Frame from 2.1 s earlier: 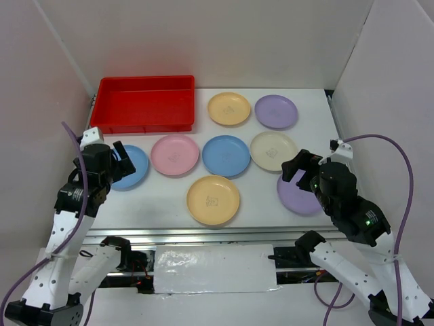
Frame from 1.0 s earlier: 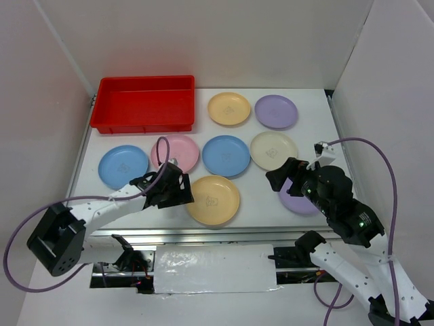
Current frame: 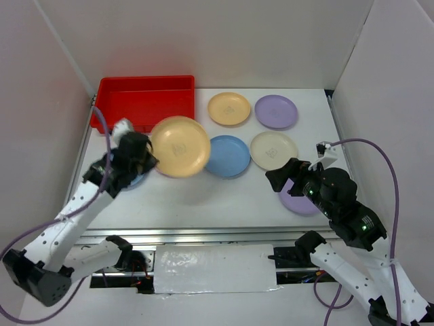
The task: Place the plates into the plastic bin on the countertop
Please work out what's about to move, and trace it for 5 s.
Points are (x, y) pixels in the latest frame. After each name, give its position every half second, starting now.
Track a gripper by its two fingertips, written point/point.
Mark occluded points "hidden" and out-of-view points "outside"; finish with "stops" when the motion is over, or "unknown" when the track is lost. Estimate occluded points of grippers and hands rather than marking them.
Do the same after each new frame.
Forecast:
yellow plate: (180, 147) (156, 91) (153, 101) (155, 106) (155, 108) (155, 108) (155, 108) (155, 108) (155, 108) (155, 108) hidden
blue plate: (226, 156) (226, 156) (226, 156) (226, 156) (226, 156) (226, 156) (227, 156) (229, 155) (216, 141) (164, 79) (156, 103)
robot's left gripper: (155, 159)/(155, 159) (135, 97)/(135, 97) (136, 116)/(138, 113) (154, 112)/(173, 101) (198, 181)/(219, 176) (206, 174)/(223, 161) (206, 175)/(218, 164) (209, 172)/(210, 171) (194, 148)/(195, 147) (146, 92)/(146, 91) (136, 120)/(146, 109)
robot's right gripper: (267, 172)/(288, 173) (263, 169)/(285, 169) (259, 171)/(280, 170) (252, 168)/(271, 169) (255, 169)/(273, 172) (256, 171)/(274, 173) (257, 174)/(274, 175) (257, 173)/(275, 175) (255, 174)/(273, 175) (252, 174)/(270, 175) (249, 175)/(268, 175)

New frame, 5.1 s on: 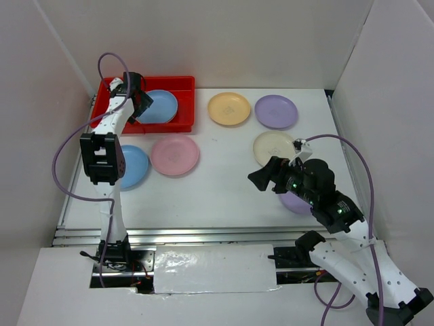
pink plate: (174, 155) (174, 155) (177, 155) (182, 160) (187, 158) (165, 106) (147, 97) (151, 100) (155, 107) stops
robot's left gripper: (134, 120)/(147, 106) (143, 126)/(163, 113) (182, 164)/(203, 165) (194, 161)/(203, 162) (221, 174)/(221, 174) (192, 94)/(192, 94) (168, 97)/(168, 97) (164, 97)/(182, 100) (144, 109)/(167, 99) (107, 197)/(116, 176) (114, 191)/(117, 185)
robot's right gripper: (249, 175)/(267, 176) (240, 172)/(258, 173) (235, 176)/(253, 178) (239, 176)/(257, 177) (245, 176)/(263, 176) (250, 173)/(268, 173) (244, 178)/(261, 177) (241, 180)/(259, 178) (235, 177)/(253, 175) (234, 184)/(251, 181) (236, 186)/(252, 182)

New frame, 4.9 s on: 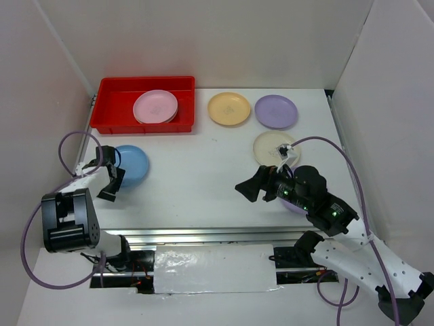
blue plate: (123, 166) (102, 155) (148, 109) (159, 100) (155, 105) (155, 105) (155, 105) (155, 105) (155, 105) (155, 105) hidden
cream plate: (277, 150) (277, 150) (277, 150) (277, 150) (277, 150) (277, 150) (277, 150) (270, 149) (226, 128) (172, 110) (155, 105)
robot's left gripper: (112, 197)/(118, 181) (96, 187)/(96, 186) (132, 104)/(132, 103) (139, 115)/(139, 115) (130, 124)/(144, 110) (212, 142)/(233, 140) (244, 158)/(262, 157) (251, 152)/(251, 152) (190, 122)/(190, 122) (140, 110)/(140, 110) (125, 113)/(141, 98)
robot's right gripper: (236, 186)/(252, 182) (234, 185)/(251, 182) (229, 183)/(247, 180) (231, 181)/(248, 178) (231, 181)/(248, 178) (267, 159)/(284, 170) (288, 162)/(304, 175) (286, 166)/(302, 177) (281, 168)/(298, 177) (264, 173)/(283, 178) (258, 170)/(277, 176)

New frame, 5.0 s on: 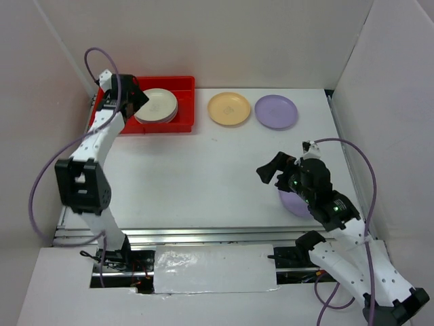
purple plate: (304, 194) (303, 194) (290, 195) (242, 197) (210, 207) (202, 200) (178, 155) (159, 112) (153, 96) (154, 102) (154, 103)
robot's left gripper: (126, 115)/(143, 100) (182, 178)/(205, 177) (183, 195)/(205, 195) (156, 175)/(176, 166) (169, 190)/(188, 184) (175, 198)/(178, 197) (164, 181)/(164, 181) (133, 118)/(133, 118) (129, 112)/(141, 97) (146, 124)/(164, 110) (180, 164)/(202, 161)
robot's right gripper: (258, 169)/(278, 176) (270, 176)/(288, 187) (273, 187)/(273, 187) (227, 210)/(227, 210) (201, 232)/(201, 232) (195, 224)/(195, 224) (192, 230)/(204, 205) (210, 210)/(228, 192) (218, 221)/(235, 201) (271, 134)/(288, 148) (289, 105)/(299, 122)

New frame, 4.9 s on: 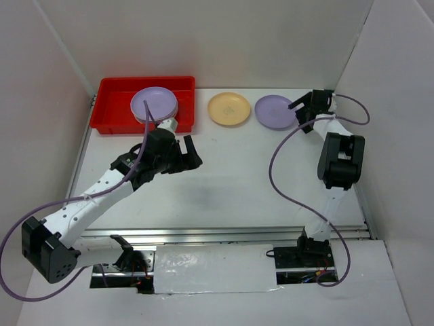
purple plate: (276, 111) (275, 111) (276, 112) (277, 121) (226, 140) (224, 146) (166, 109) (161, 103) stops
robot's left gripper: (179, 164)/(200, 160) (175, 163)/(197, 159) (165, 165)/(187, 159) (170, 148)/(192, 144) (195, 131)/(215, 129) (199, 137)/(199, 137) (139, 114)/(139, 114) (113, 110)/(125, 91) (136, 137)/(154, 122) (137, 159)/(158, 150) (137, 163)/(159, 155)
robot's right gripper: (289, 108)/(299, 124) (289, 108)/(296, 120) (289, 124)/(291, 126) (301, 120)/(301, 120) (251, 144)/(251, 144) (241, 142)/(261, 150) (253, 167)/(270, 177) (244, 168)/(260, 175) (237, 114)/(251, 127) (242, 116)/(250, 123) (248, 123)/(248, 123)

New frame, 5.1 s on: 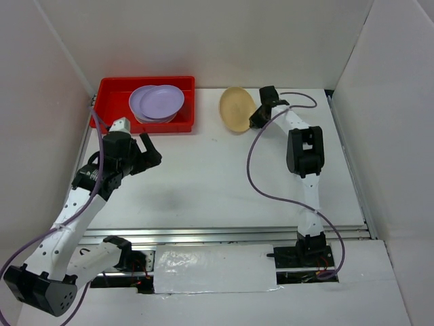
yellow plate: (238, 109) (243, 120) (247, 129) (247, 130) (247, 134) (231, 142) (223, 143) (176, 102) (165, 100) (153, 97) (153, 99)
robot's left gripper: (138, 164)/(160, 155) (162, 164)/(184, 159) (169, 161)/(192, 157) (167, 162)/(190, 158) (167, 159)/(190, 155) (190, 137)/(211, 136) (203, 140)/(203, 140) (154, 105)/(154, 105) (148, 110)/(148, 110) (133, 108)/(133, 108) (125, 114)/(138, 100)
robot's right gripper: (252, 126)/(252, 126) (268, 123)/(268, 123) (265, 149)/(268, 151) (260, 131)/(269, 138) (266, 138)/(266, 138) (256, 146)/(256, 146) (248, 150)/(256, 153) (253, 157)/(269, 166) (244, 167)/(260, 173) (240, 167)/(256, 171) (239, 166)/(256, 170)

